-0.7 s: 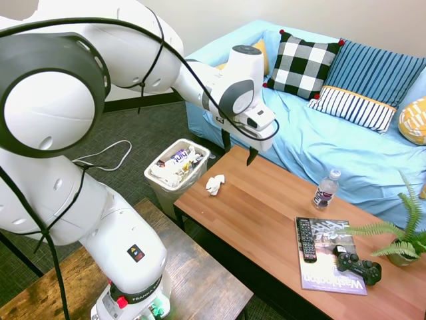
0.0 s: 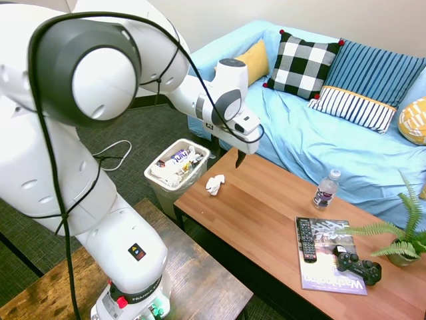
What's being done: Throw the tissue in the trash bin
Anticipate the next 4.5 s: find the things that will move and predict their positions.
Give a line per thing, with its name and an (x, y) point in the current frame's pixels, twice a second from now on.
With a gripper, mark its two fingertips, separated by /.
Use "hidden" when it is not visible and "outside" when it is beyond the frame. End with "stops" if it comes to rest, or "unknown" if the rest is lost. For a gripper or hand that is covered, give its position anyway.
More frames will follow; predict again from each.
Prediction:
crumpled white tissue: (215, 184) (215, 184) (215, 184) (214, 185) (214, 184) (213, 184) (211, 173) (188, 150) (172, 149) (171, 166)
robot gripper: (218, 157)/(237, 167) (212, 167)/(230, 177) (207, 178)/(224, 186) (207, 182)/(221, 189) (208, 183)/(218, 189) (210, 183)/(215, 187) (209, 173)/(212, 175) (186, 150)/(188, 152) (170, 147)/(173, 148) (170, 148)/(176, 150)

